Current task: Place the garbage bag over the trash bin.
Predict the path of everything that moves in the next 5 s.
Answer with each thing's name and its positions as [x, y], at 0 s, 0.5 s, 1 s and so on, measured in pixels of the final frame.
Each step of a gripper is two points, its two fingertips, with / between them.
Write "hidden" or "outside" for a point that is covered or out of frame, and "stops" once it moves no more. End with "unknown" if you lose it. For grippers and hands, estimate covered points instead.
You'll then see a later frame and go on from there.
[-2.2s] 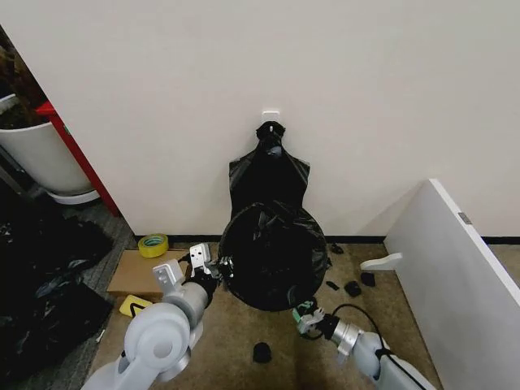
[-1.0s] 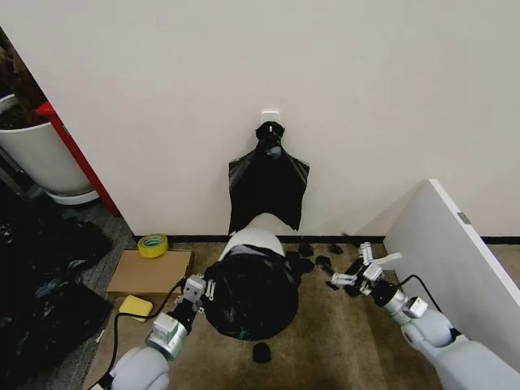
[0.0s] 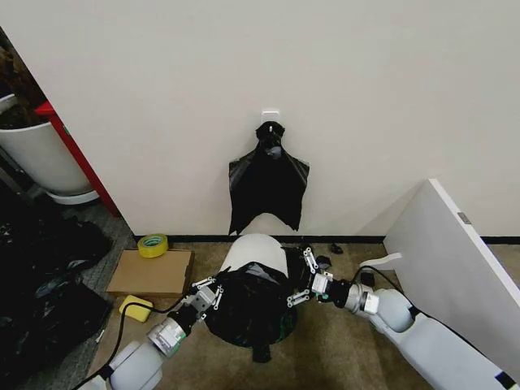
white trash bin: [251, 290] [253, 293] [255, 295] [256, 296] [257, 293] [253, 286] [249, 276] [257, 279] [259, 279] stops
black garbage bag: [251, 305] [253, 305] [255, 307] [256, 308] [257, 301] [253, 288] [249, 277] [257, 279] [259, 279] stops
robot's left gripper: [232, 271]/[232, 271] [231, 270]/[231, 270] [232, 271]/[232, 271] [233, 273]/[233, 273] [233, 272]/[233, 272] [223, 264]/[223, 264] [210, 262]/[210, 262] [217, 267]/[217, 267] stops
robot's right gripper: [282, 251]/[270, 286] [287, 241]/[274, 274] [286, 239]/[275, 275] [286, 238]/[276, 272] [294, 216]/[277, 243] [322, 209]/[298, 229] [299, 226]/[271, 242] [268, 265]/[256, 269] [268, 275]/[268, 275] [273, 254]/[273, 254] [274, 283]/[274, 284]

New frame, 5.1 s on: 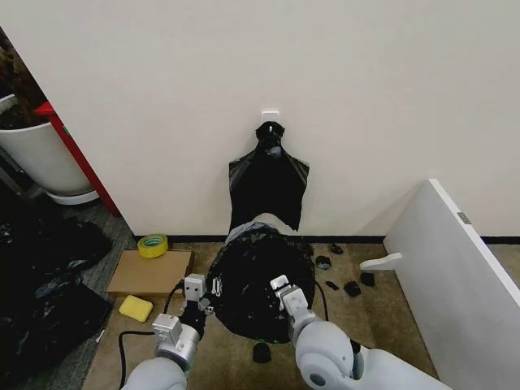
robot's right gripper: [274, 287]/[274, 287] [275, 284]/[275, 284] [252, 264]/[252, 264] [262, 257]/[262, 257] [258, 259]/[258, 259] [271, 255]/[271, 255] [262, 283]/[262, 283] [279, 273]/[279, 273] [261, 294]/[260, 294] [248, 292]/[248, 292] [245, 291]/[245, 291]

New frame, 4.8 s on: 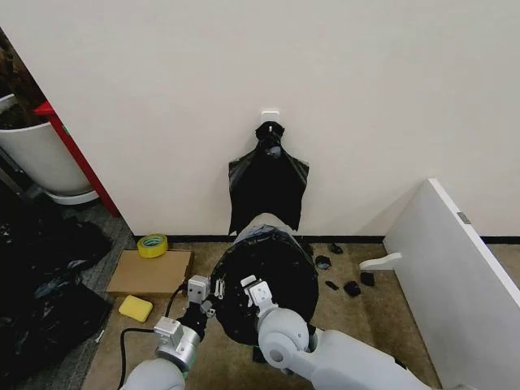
white trash bin: [264, 286] [264, 286] [263, 285] [263, 285] [258, 284] [252, 283] [228, 265] [222, 255] [225, 251] stops
black garbage bag: [264, 286] [264, 286] [263, 285] [263, 285] [258, 283] [252, 282] [227, 263] [220, 252] [223, 248] stops
robot's left gripper: [224, 264]/[225, 264] [223, 263]/[223, 263] [223, 263]/[223, 263] [224, 264]/[224, 264] [223, 263]/[224, 263] [212, 265]/[213, 265] [188, 270]/[188, 270] [182, 267]/[182, 266] [184, 262]/[184, 262] stops
robot's right gripper: [246, 291]/[246, 292] [245, 278]/[245, 278] [264, 294]/[264, 294] [257, 286]/[257, 286] [262, 279]/[262, 279] [222, 265]/[216, 270] [300, 234]/[273, 240] [305, 255]/[273, 262] [305, 253]/[274, 263] [302, 269]/[269, 272] [290, 265]/[259, 273]

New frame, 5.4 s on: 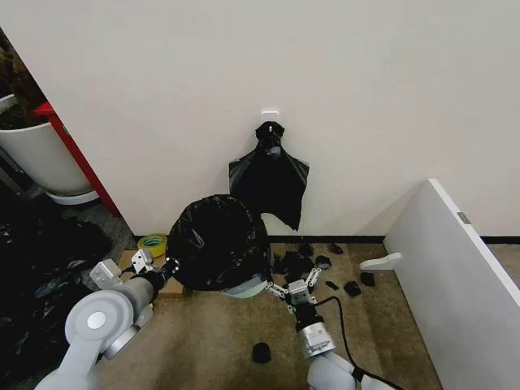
white trash bin: [220, 248] [230, 262] [239, 280] [239, 300] [238, 298] [241, 297] [243, 281] [247, 283] [254, 313] [256, 320] [255, 320]
black garbage bag: [219, 245] [230, 261] [239, 282] [239, 305] [238, 303] [241, 302] [243, 283] [247, 282] [254, 307] [255, 312] [255, 313]
robot's left gripper: [181, 259]/[181, 259] [195, 268]/[195, 268] [207, 253]/[207, 253] [219, 261]/[219, 262] [218, 260]/[218, 260] [220, 259]/[220, 259] [216, 252]/[216, 252] [210, 273]/[210, 273] [220, 301]/[221, 301] [205, 299]/[221, 295] [175, 252]/[208, 248]
robot's right gripper: [299, 253]/[268, 264] [335, 227]/[303, 225] [301, 198]/[281, 225] [283, 216]/[269, 248] [283, 215]/[269, 246] [285, 216]/[269, 245] [307, 191]/[281, 210] [323, 179]/[286, 200] [314, 193]/[278, 214] [312, 196]/[276, 218] [336, 192]/[300, 202]

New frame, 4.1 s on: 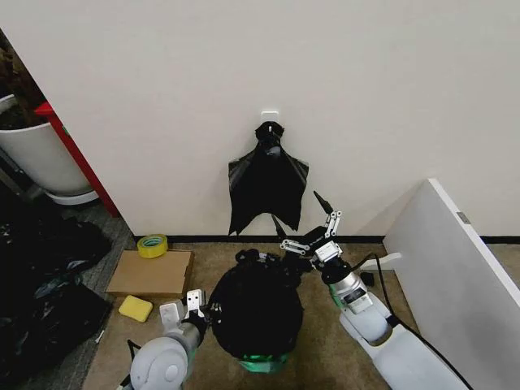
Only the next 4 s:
robot's left gripper: [218, 302]/[222, 301] [200, 294]/[220, 291] [170, 238]/[205, 236] [126, 226]/[167, 221] [100, 229]/[145, 220] [115, 225]/[160, 217] [115, 227]/[157, 219] [117, 222]/[155, 215] unknown
robot's right gripper: [313, 194]/[278, 216] [313, 195]/[277, 217] [342, 197]/[307, 205] [378, 205]/[342, 213] [397, 212]/[358, 218] [405, 217]/[365, 221] [404, 220]/[364, 222] [405, 221]/[366, 226] unknown

